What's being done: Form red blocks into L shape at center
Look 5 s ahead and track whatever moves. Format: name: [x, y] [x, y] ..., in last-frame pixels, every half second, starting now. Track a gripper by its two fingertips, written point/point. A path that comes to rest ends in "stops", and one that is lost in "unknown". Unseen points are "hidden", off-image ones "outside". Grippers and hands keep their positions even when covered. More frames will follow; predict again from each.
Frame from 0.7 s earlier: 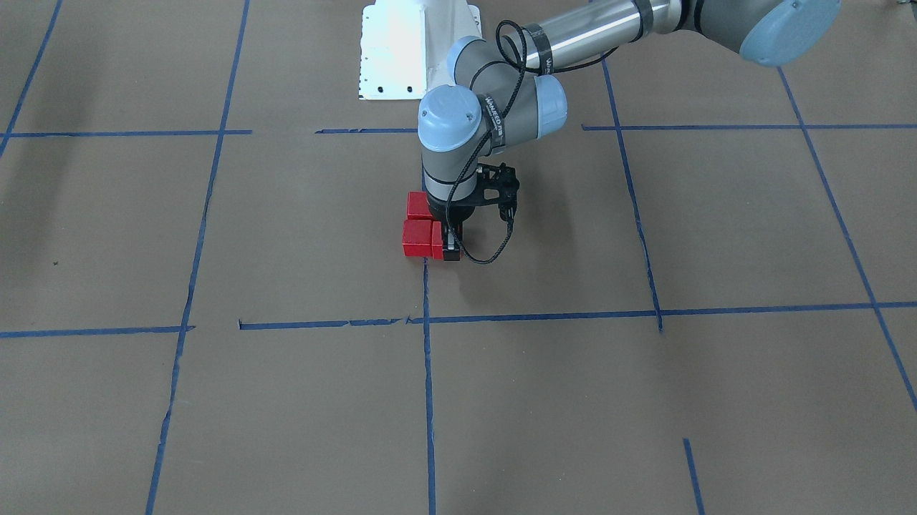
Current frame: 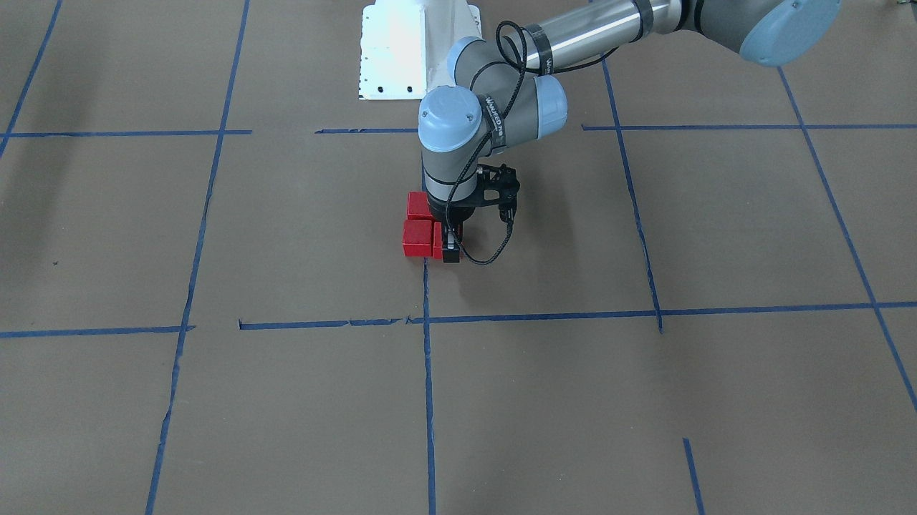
robot's left gripper: [454, 235]/[453, 263] [454, 224]/[450, 266] [475, 197]/[459, 239] [527, 173]/[491, 204] [609, 167]/[558, 175] [740, 188]/[681, 180] [912, 170]/[851, 160] outside stops

